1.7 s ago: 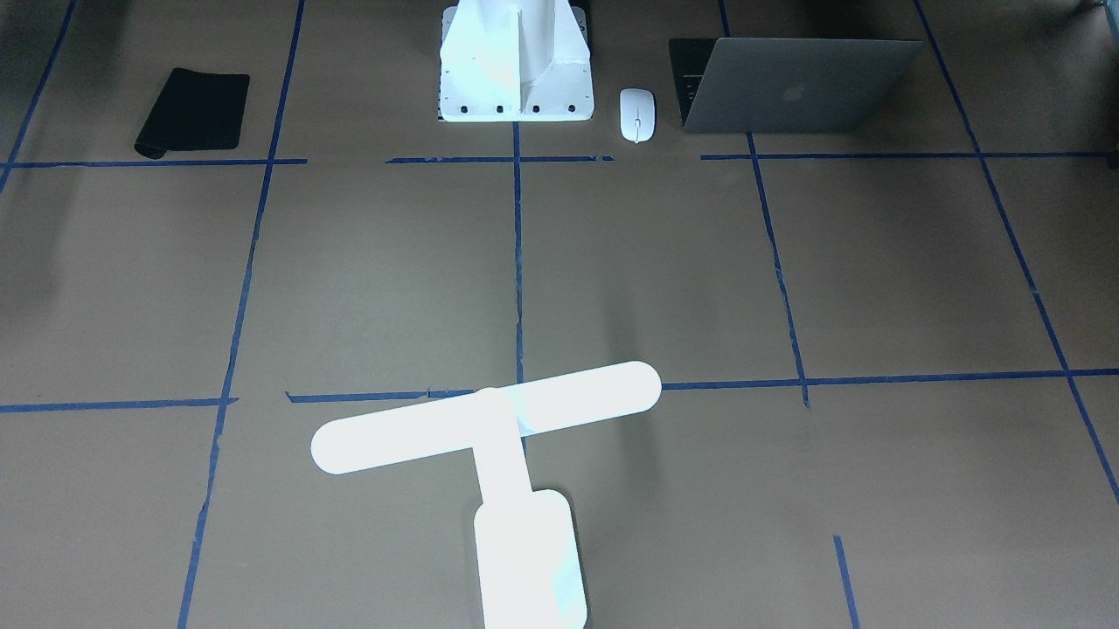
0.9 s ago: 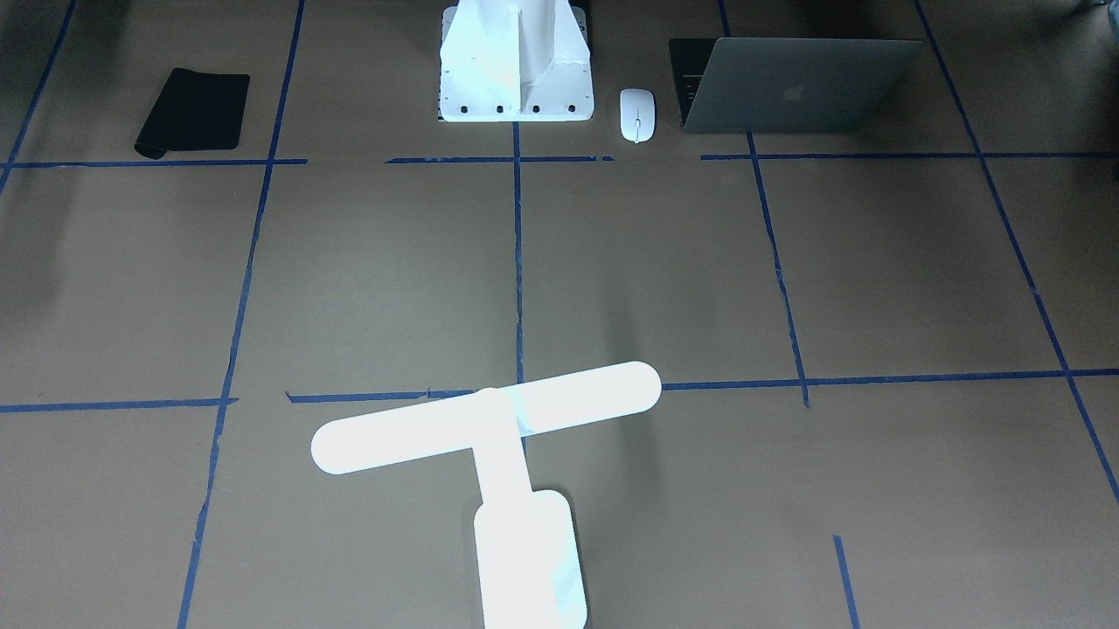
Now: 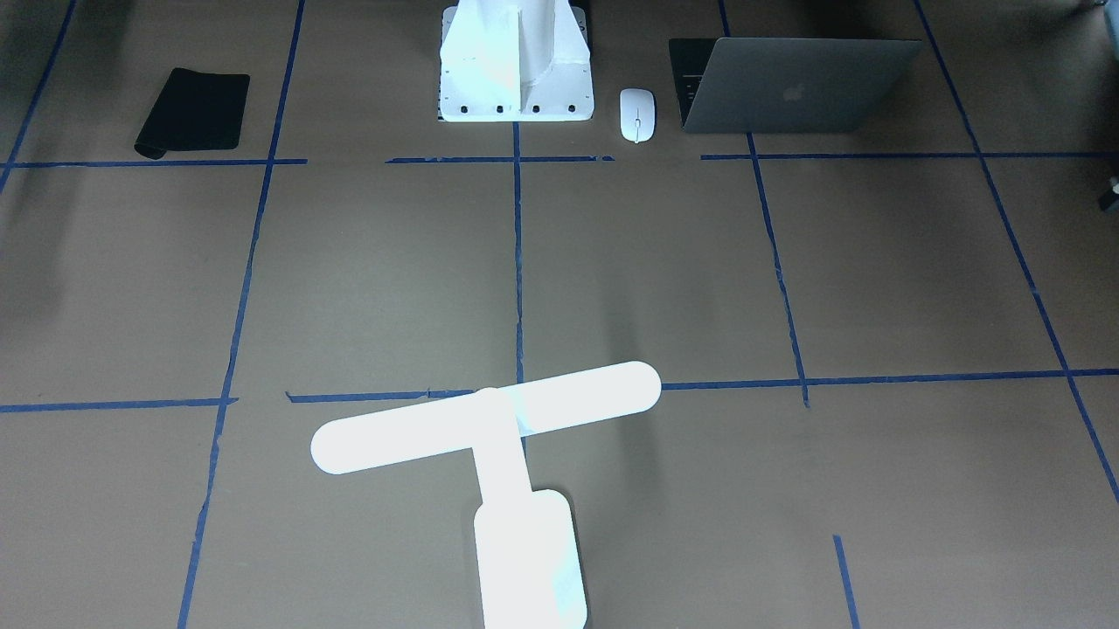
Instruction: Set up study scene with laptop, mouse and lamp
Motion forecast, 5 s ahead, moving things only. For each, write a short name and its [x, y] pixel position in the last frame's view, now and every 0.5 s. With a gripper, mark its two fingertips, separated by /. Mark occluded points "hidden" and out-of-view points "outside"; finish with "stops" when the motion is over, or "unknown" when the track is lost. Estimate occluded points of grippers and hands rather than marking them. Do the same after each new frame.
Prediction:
grey laptop: [789, 84] [789, 84] [789, 84] [789, 84] [789, 84] [790, 85] [789, 87] [782, 97] [778, 127] [778, 189] [778, 250]
robot's left gripper: outside/[1103, 207] [1051, 232]/[987, 191] [927, 160]/[880, 108] [850, 94]/[820, 37] [838, 79]/[820, 21] [820, 79]/[809, 25] [811, 70]/[807, 52] [804, 69]/[803, 65] [831, 98]/[830, 95] [830, 148]/[829, 145] [805, 230]/[804, 226]

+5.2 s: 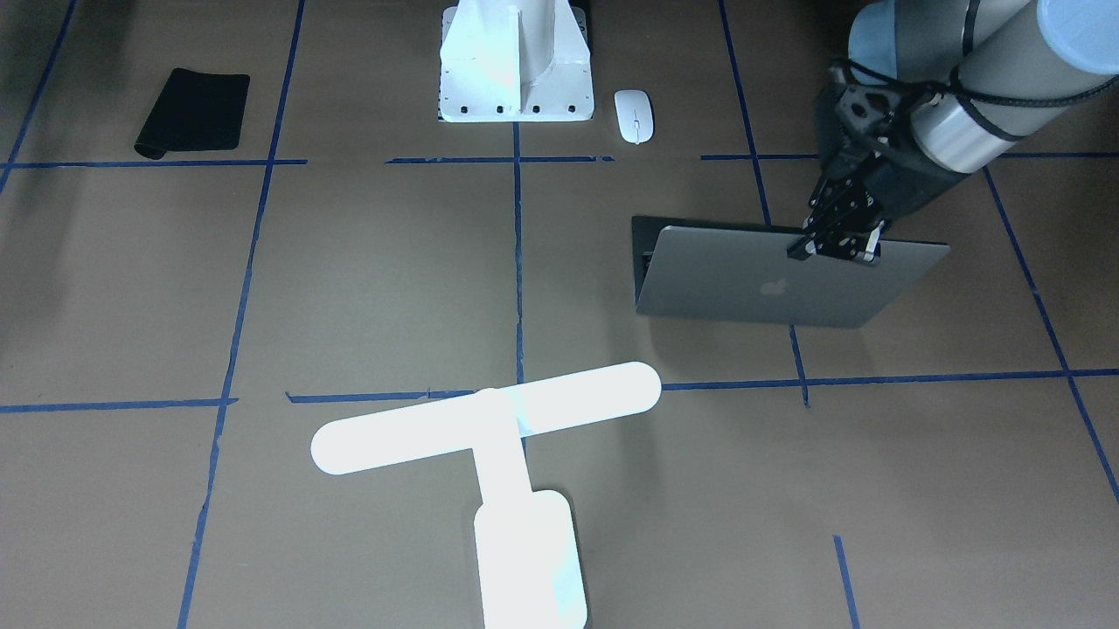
grey laptop: [778, 273] [721, 294] [664, 315] [608, 337] [598, 341] stops
robot's left gripper: [792, 255]/[792, 252] [714, 322]/[713, 317] [621, 354]/[620, 350] [607, 360]/[606, 356] [615, 379]/[610, 355] [648, 378]/[634, 318] [746, 333]/[717, 268] [823, 264]/[773, 207] [923, 227]/[856, 191] [1057, 194]/[983, 177] [1117, 170]/[1042, 157]
robot's right gripper: outside outside outside outside outside outside outside outside outside outside [78, 136]/[23, 146]

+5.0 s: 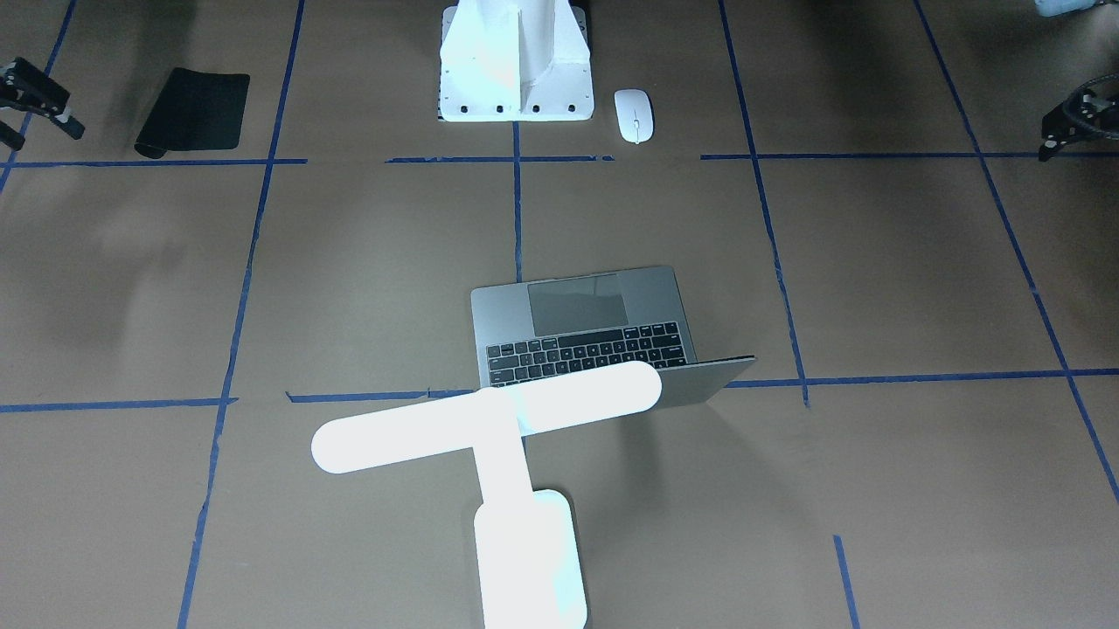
black mouse pad: [194, 112] [194, 112] [194, 112] [194, 112] [196, 115] [208, 128] [220, 142] [250, 175] [303, 233] [357, 290] [373, 332]
robot's right gripper: [80, 135]/[24, 146] [127, 125]/[78, 135] [146, 127]/[97, 135] [157, 128]/[108, 135] [164, 129]/[129, 135] [158, 130]/[155, 131] [168, 141]/[168, 141] [197, 180]/[196, 180] [252, 239]/[251, 239] [314, 301]/[313, 301] [328, 365]/[327, 365]

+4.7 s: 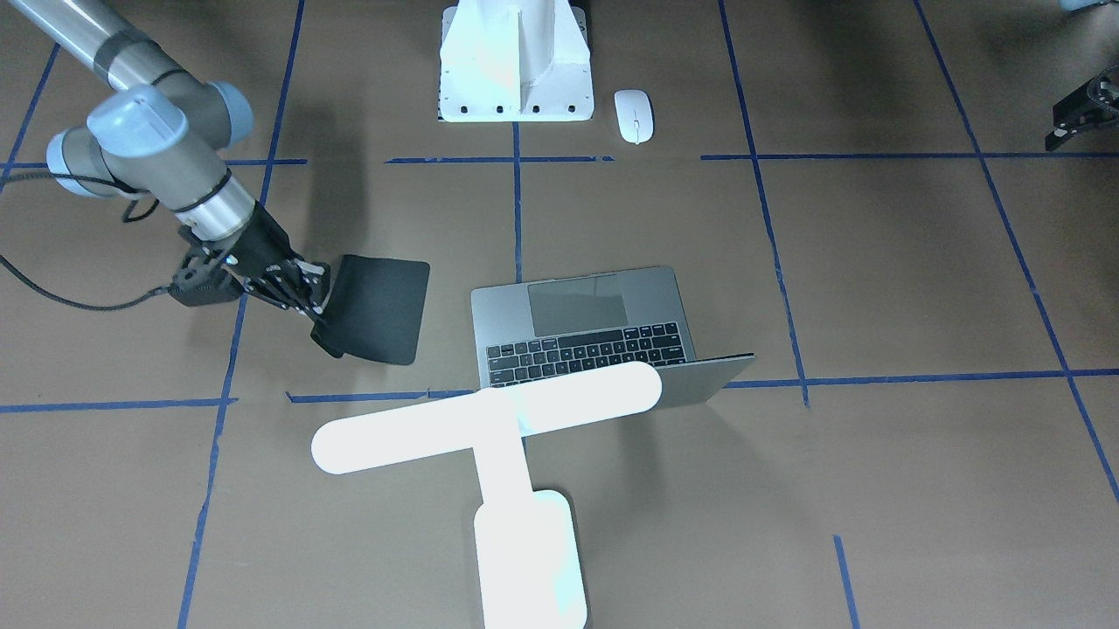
black mouse pad: [374, 309] [372, 343] [370, 367] stops
robot's left gripper: outside/[1049, 145] outside/[1049, 145] outside/[1049, 145] [1115, 158]/[1041, 141] [1027, 181]/[958, 156] [909, 194]/[846, 177] [806, 185]/[747, 178] [722, 151]/[669, 150] [667, 117]/[616, 117] [653, 97]/[603, 97] [655, 103]/[605, 103]
robot's right gripper: [327, 324]/[326, 325] [325, 378]/[324, 378] [318, 385]/[315, 385] [273, 383]/[217, 384] [132, 365]/[51, 376] outside outside outside stops

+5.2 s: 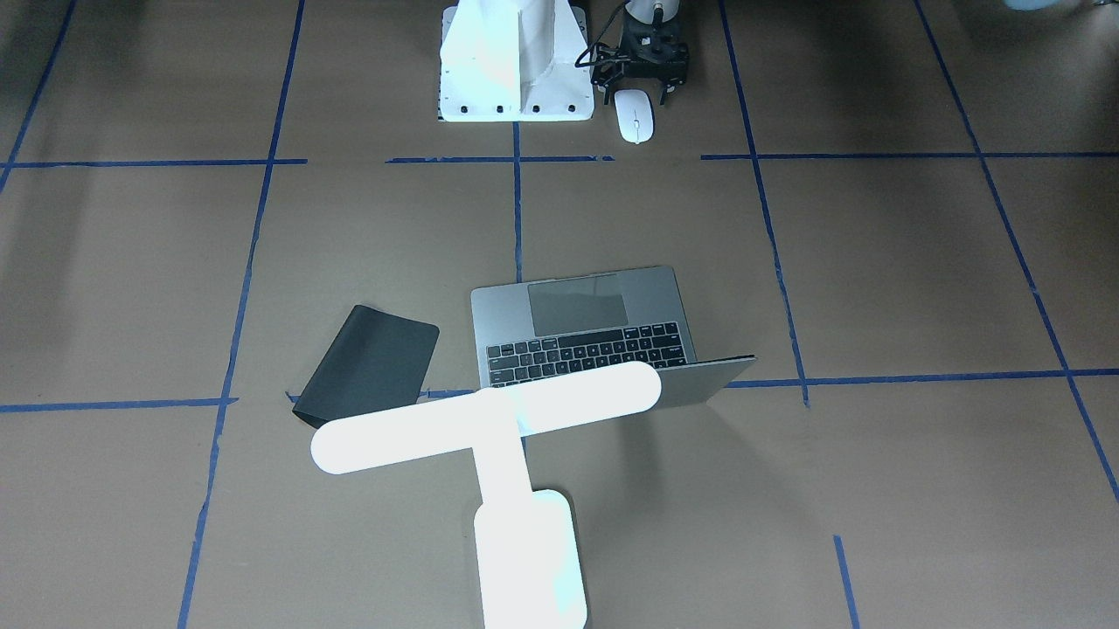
white computer mouse: [633, 115] [634, 115] [636, 115] [636, 113] [631, 112] [613, 123] [592, 139] [547, 187] [488, 231] [425, 274] [361, 317]
robot's left gripper: [656, 106]/[606, 106] [658, 112]/[608, 113] [657, 114]/[610, 115] [650, 118]/[617, 119] [647, 113]/[614, 114] [639, 121]/[603, 120] [610, 141]/[571, 139] [566, 190]/[525, 188] [512, 230]/[471, 229] [440, 289]/[398, 289] [387, 316]/[343, 318]

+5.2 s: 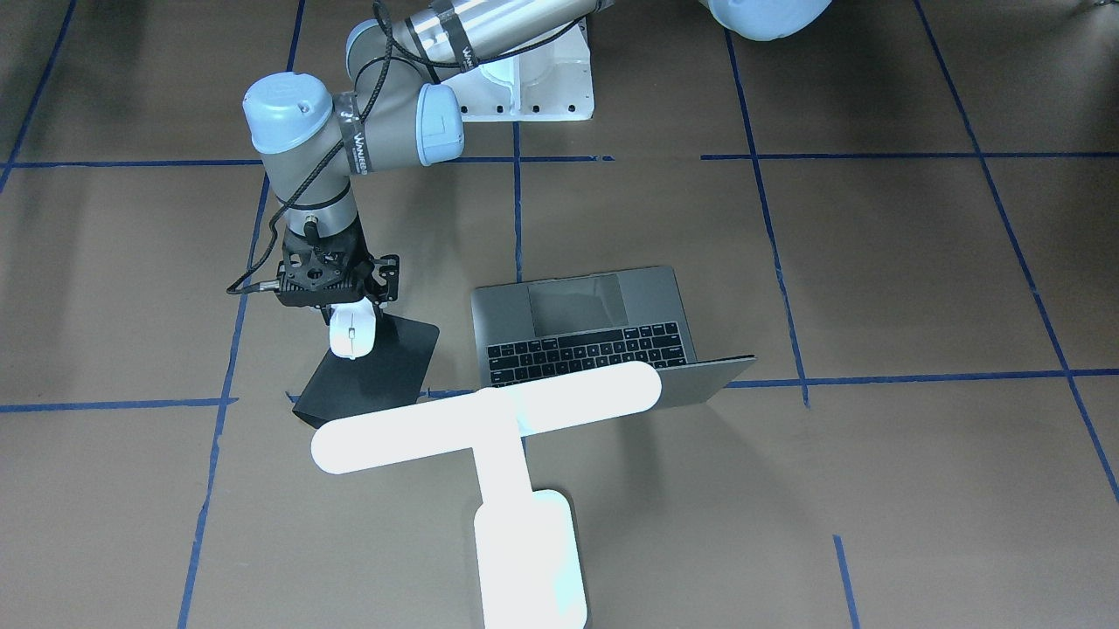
white computer mouse: [351, 323] [361, 335] stops
robot's left gripper: [379, 321]/[335, 324] [385, 331]/[343, 336] [388, 324]/[327, 330] [381, 314]/[314, 317] [440, 296]/[373, 295] [552, 272]/[487, 264] [700, 275]/[634, 258] [893, 287]/[821, 263] [1060, 268]/[983, 248] outside/[1081, 208] outside

